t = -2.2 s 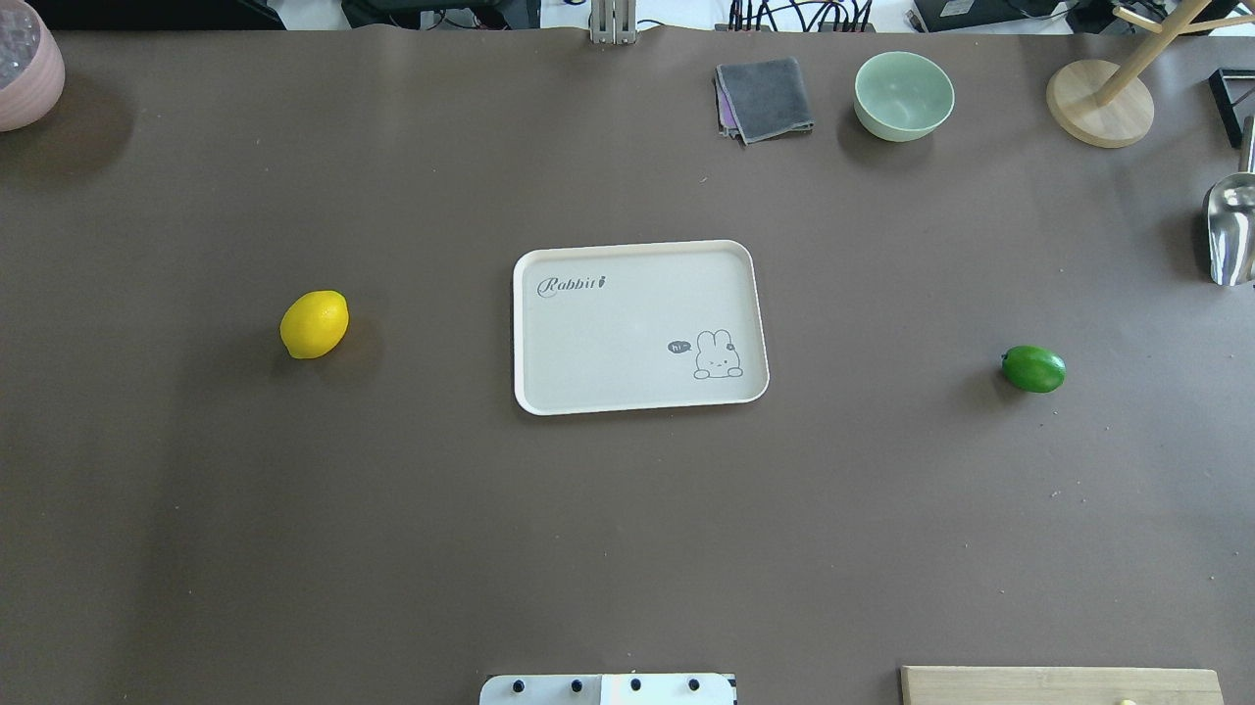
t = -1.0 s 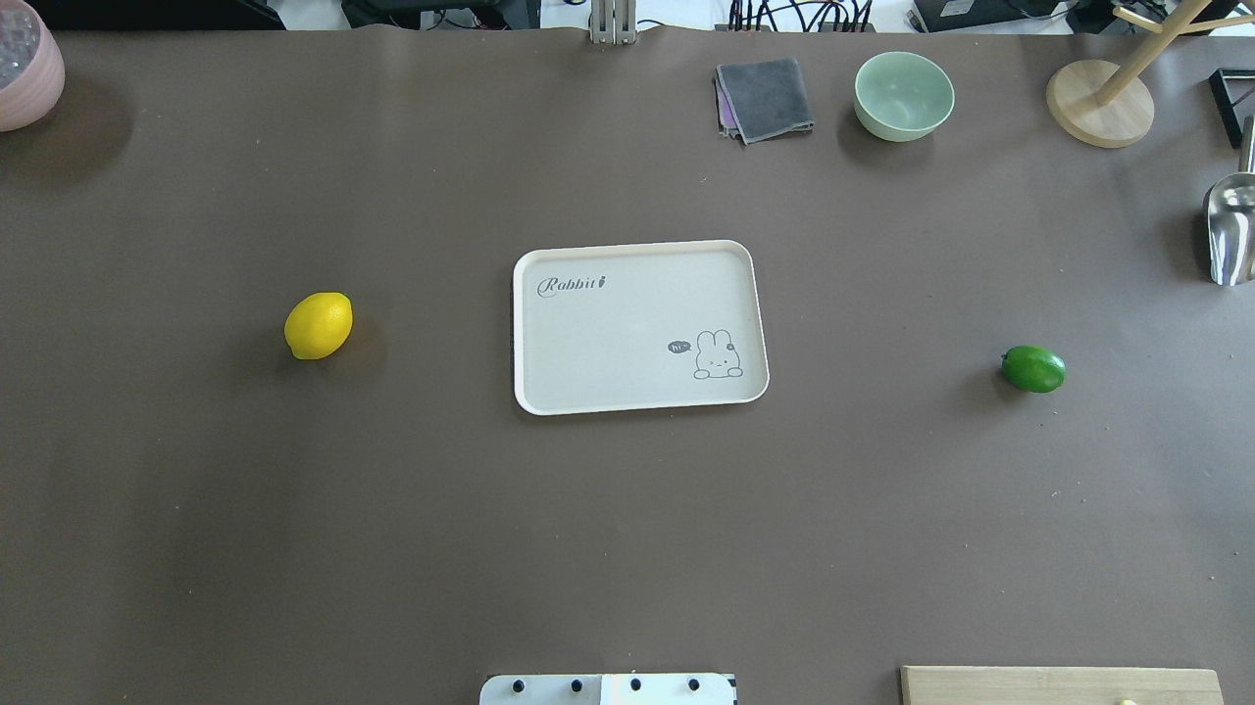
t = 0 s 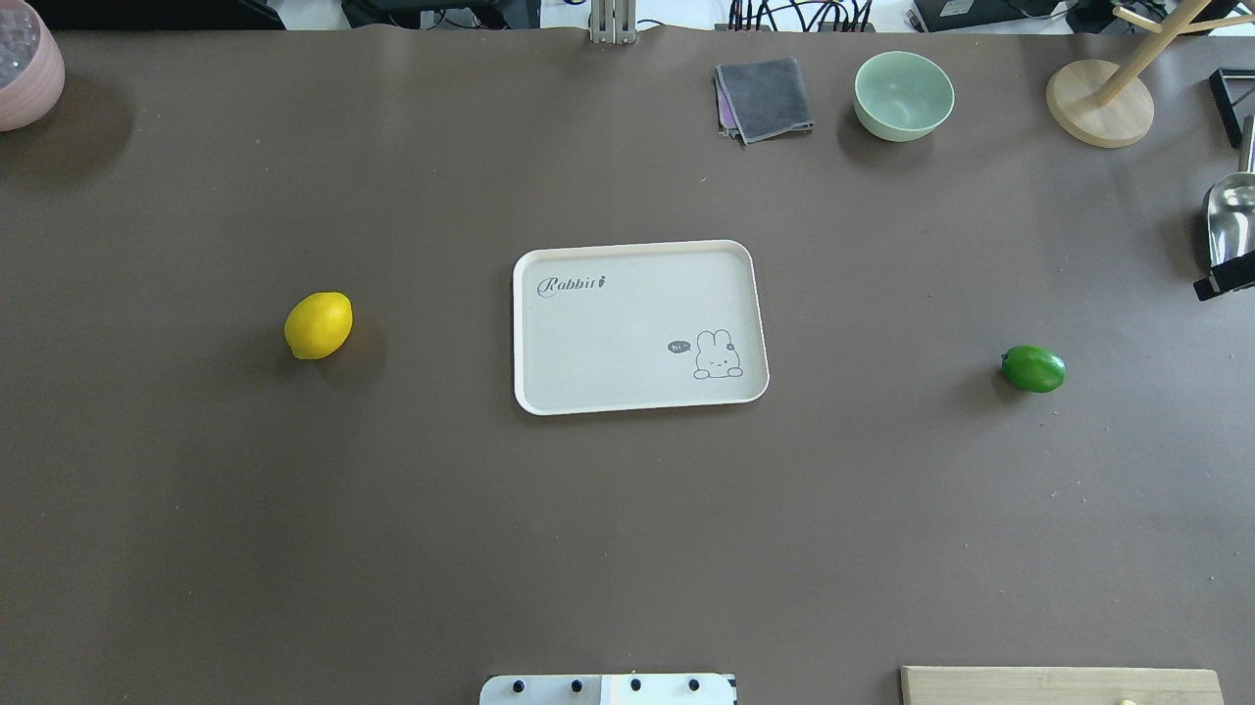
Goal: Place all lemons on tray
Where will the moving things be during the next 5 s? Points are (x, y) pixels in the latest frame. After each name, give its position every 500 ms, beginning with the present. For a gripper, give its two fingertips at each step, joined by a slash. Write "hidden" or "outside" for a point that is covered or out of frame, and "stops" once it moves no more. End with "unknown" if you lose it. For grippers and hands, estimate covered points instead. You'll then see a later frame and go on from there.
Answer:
yellow lemon: (318, 325) (318, 325) (318, 325) (318, 325) (330, 325) (346, 325) (423, 310) (532, 321) (577, 333) (591, 348) (607, 328)
robot's left gripper: outside (99, 255)/(157, 285) (202, 262)/(256, 297) (251, 269)/(303, 305) (300, 296)/(348, 331) (330, 304)/(365, 326) (411, 283)/(451, 299) (521, 296)/(563, 308) (564, 309)/(607, 319) (575, 324)/(617, 335) (567, 308)/(633, 320)
robot's right gripper: (1202, 293)/outside (1115, 328)/(1172, 303) (1030, 347)/(1081, 314) (1009, 363)/(1049, 333) (1012, 363)/(1035, 345) (997, 343)/(1004, 337) (913, 300)/(913, 300) (932, 308)/(948, 300) (984, 350)/(1038, 315) (1004, 371)/(1055, 330) (1007, 382)/(1040, 353)

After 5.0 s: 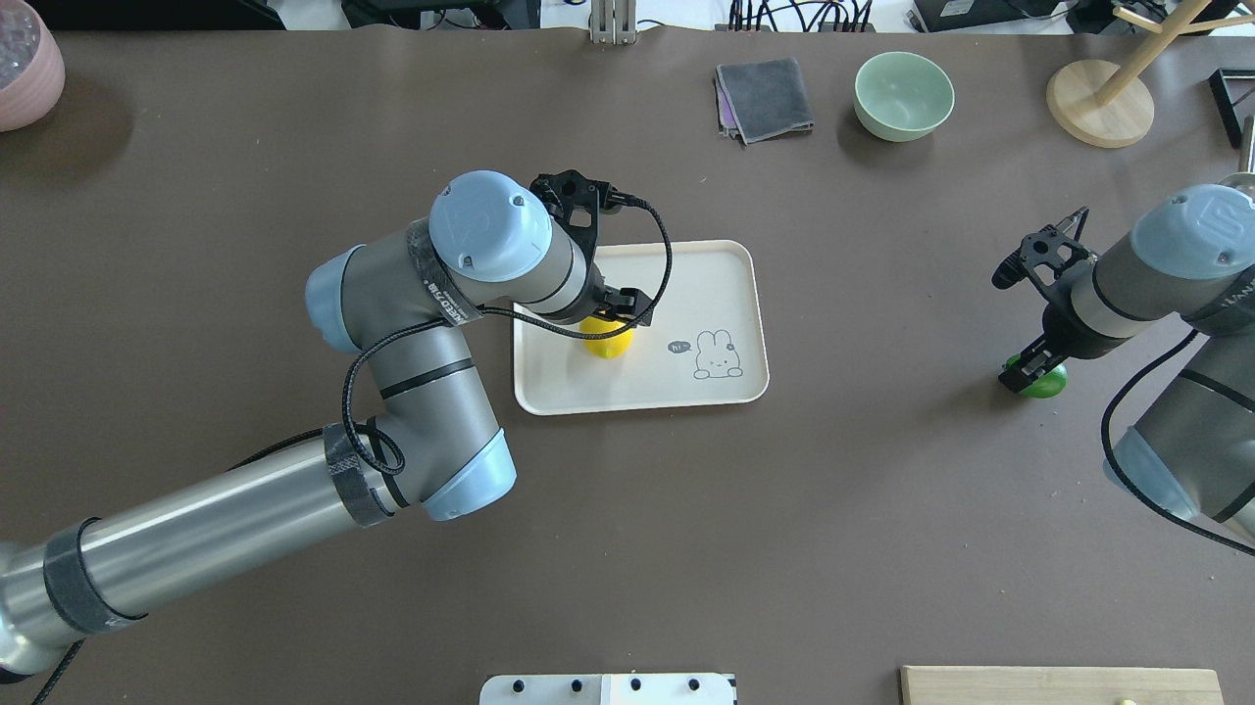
green lime: (1035, 374) (990, 354) (833, 327) (708, 308) (683, 305) stops
robot's left gripper: (567, 307)/(634, 319) (527, 263)/(596, 275) (392, 242)/(456, 265) (313, 240)/(375, 265) (244, 225)/(306, 253) (52, 232)/(118, 260) outside outside outside stops
robot's right gripper: (1007, 382)/(1040, 354) (960, 358)/(992, 333) (777, 310)/(817, 294) (684, 305)/(724, 291) (719, 271)/(785, 260) (989, 222)/(1058, 208) outside outside outside stops

